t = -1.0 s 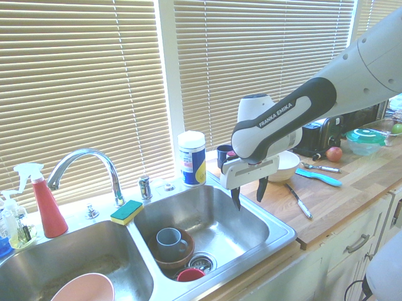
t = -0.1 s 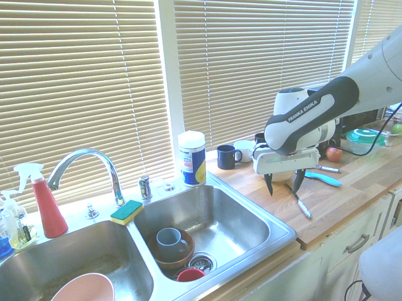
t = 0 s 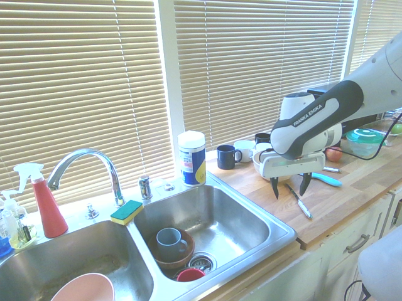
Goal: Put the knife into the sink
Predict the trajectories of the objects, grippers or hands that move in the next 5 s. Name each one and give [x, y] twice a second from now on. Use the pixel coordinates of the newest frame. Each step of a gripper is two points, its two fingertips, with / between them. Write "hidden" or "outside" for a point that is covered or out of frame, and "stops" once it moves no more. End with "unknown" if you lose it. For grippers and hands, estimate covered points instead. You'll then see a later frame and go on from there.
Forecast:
silver table knife: [299, 201] [299, 201] [299, 201] [299, 201] [301, 200] [293, 197] [265, 197] [230, 209] [213, 224] [213, 235] [212, 244]
white robot gripper with black fingers: [277, 199]/[301, 196] [297, 207]/[322, 205] [296, 213]/[321, 210] [302, 213]/[317, 211] [305, 213]/[313, 211] [299, 210]/[305, 209] [271, 208]/[276, 206] [237, 220]/[242, 217] [219, 235]/[224, 233] [218, 247]/[223, 244] [217, 255]/[221, 253]

